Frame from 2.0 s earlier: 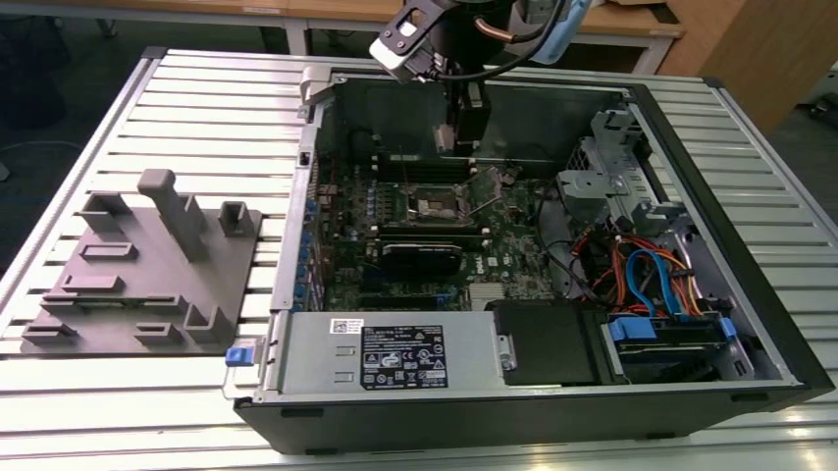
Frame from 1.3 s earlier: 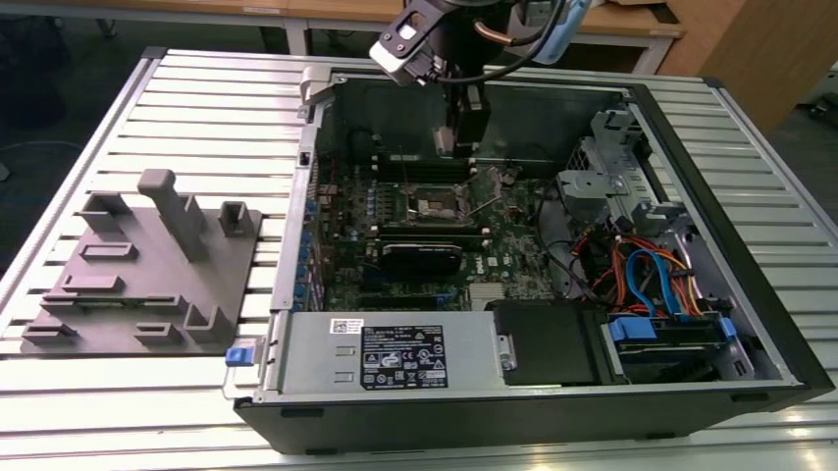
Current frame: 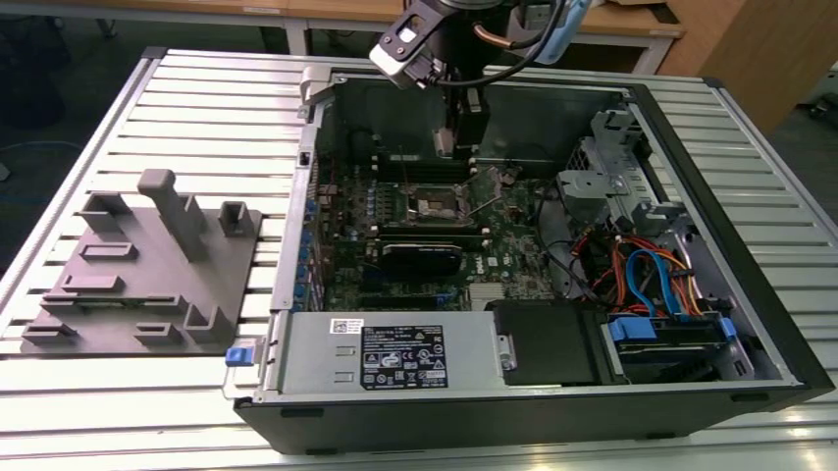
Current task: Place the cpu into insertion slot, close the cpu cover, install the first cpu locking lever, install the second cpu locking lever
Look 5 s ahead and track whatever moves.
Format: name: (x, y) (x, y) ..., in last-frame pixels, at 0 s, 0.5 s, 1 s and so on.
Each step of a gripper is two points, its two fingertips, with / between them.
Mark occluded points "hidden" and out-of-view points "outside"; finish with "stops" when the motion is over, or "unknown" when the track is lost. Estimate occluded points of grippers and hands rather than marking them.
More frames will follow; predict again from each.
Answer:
square CPU chip: (457, 141) (456, 143) (456, 145) (456, 147) (456, 147) (455, 147) (455, 150) (454, 153) (453, 156) stops
gripper: (457, 169)/(451, 143) (457, 171)/(451, 146) (456, 172)/(451, 147) (456, 173)/(451, 147) (456, 173)/(451, 148) (456, 173)/(451, 148) (456, 173)/(451, 148) (455, 176)/(450, 151) (454, 181)/(449, 156) stops

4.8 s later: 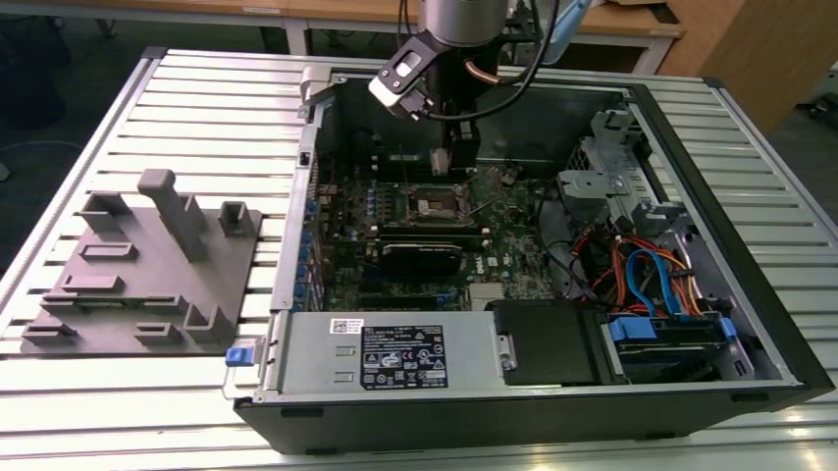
square CPU chip: (452, 161) (452, 161) (452, 162) (452, 162) (451, 166) (449, 170) (448, 176) (446, 182) (444, 186) stops
gripper: (452, 187)/(448, 162) (452, 187)/(448, 162) (452, 187)/(448, 162) (452, 188)/(448, 163) (451, 192)/(447, 168) (450, 197)/(446, 172) (449, 202)/(445, 177) (446, 206)/(442, 181) (443, 210)/(439, 185) (440, 214)/(437, 190) (440, 215)/(436, 191)

